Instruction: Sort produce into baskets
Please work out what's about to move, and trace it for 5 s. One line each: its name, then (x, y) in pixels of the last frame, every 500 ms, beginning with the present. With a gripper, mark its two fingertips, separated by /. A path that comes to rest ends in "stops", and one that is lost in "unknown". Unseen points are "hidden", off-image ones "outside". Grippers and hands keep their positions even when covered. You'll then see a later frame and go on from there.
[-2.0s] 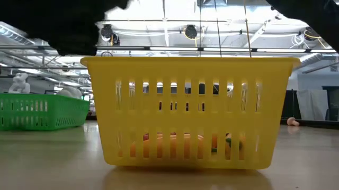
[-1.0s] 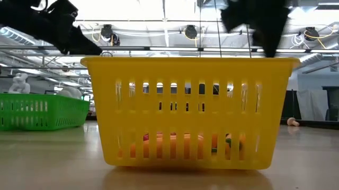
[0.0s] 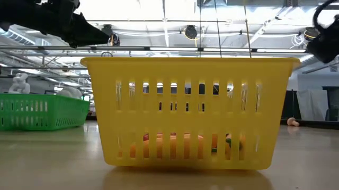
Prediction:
beige toy mushroom: hidden hidden hidden hidden (288, 60) (191, 13) hidden hidden hidden hidden hidden
robot's right gripper: outside outside outside outside outside (182, 7)/(182, 16) outside outside outside outside outside

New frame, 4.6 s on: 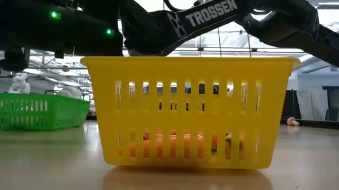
robot's left gripper: (109, 38)/(110, 35) (108, 43)/(108, 41) (101, 49)/(105, 48) (92, 74)/(96, 74) (87, 99)/(91, 98) (84, 114)/(87, 114) (80, 116)/(82, 116) (86, 116)/(88, 117) (74, 119)/(77, 120) (75, 123)/(76, 125) (79, 123)/(79, 124)
robot's right gripper: outside outside (89, 42)/(90, 48) (117, 78)/(115, 81) (152, 80)/(149, 83) (169, 67)/(168, 70) (170, 67)/(168, 72) (169, 67)/(167, 71) stops

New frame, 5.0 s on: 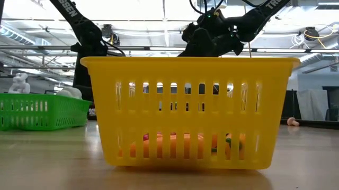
beige toy mushroom: hidden hidden hidden hidden (146, 48) (146, 45) (141, 37) (118, 10) hidden hidden hidden
robot's left gripper: (79, 123)/(79, 124) (109, 99)/(110, 97) (136, 70)/(134, 66) (145, 57)/(143, 52) (147, 54)/(144, 49) (148, 58)/(145, 52) (135, 68)/(130, 57) (100, 81)/(98, 81) (85, 82)/(82, 86) (84, 83)/(82, 86) (87, 83)/(85, 86)
robot's right gripper: (167, 65)/(167, 70) (165, 62)/(164, 67) (151, 50)/(148, 46) (150, 52)/(148, 47) (149, 50)/(147, 46) (148, 49)/(148, 49) (149, 43)/(149, 43) (108, 3)/(108, 3) outside outside outside

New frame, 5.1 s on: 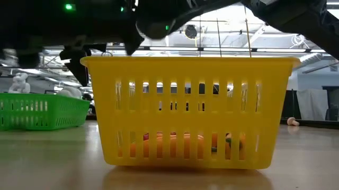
robot's left gripper: (87, 83)/(85, 86) (91, 83)/(90, 85) (89, 82)/(88, 85) (110, 71)/(112, 71) (122, 71)/(123, 70) (122, 72)/(123, 70) (122, 72)/(123, 70) (120, 73)/(121, 71) stops
robot's right gripper: outside (116, 60)/(114, 64) (198, 105)/(197, 107) (244, 108)/(244, 109) (271, 112)/(274, 110) (288, 119)/(283, 115) (297, 122)/(287, 117) (294, 121)/(288, 118) (280, 114)/(279, 113) (242, 101)/(242, 102) (147, 47)/(147, 47)

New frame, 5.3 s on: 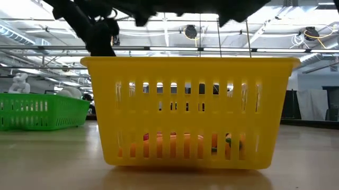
robot's left gripper: (116, 71)/(117, 66) (108, 42)/(109, 34) (99, 38)/(100, 29) (97, 40)/(97, 31) (97, 39)/(97, 29) (103, 31)/(104, 21) (121, 21)/(122, 10) (125, 2)/outside (111, 1)/outside (106, 26)/(99, 13) (99, 44)/(93, 31)
robot's right gripper: outside outside outside outside outside (61, 37)/(66, 44) (141, 39)/(141, 41) (177, 25)/(177, 28) (204, 9)/(204, 10) (227, 35)/(227, 35) (241, 64)/(241, 64)

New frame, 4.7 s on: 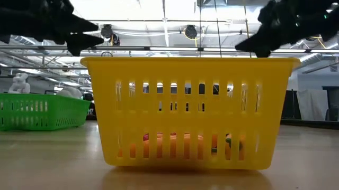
robot's left gripper: (104, 38)/(97, 26) (95, 50)/(90, 38) (90, 57)/(90, 48) stops
robot's right gripper: (233, 48)/(233, 48) (246, 69)/(246, 69) (254, 85)/(254, 85) (255, 70)/(255, 70) stops

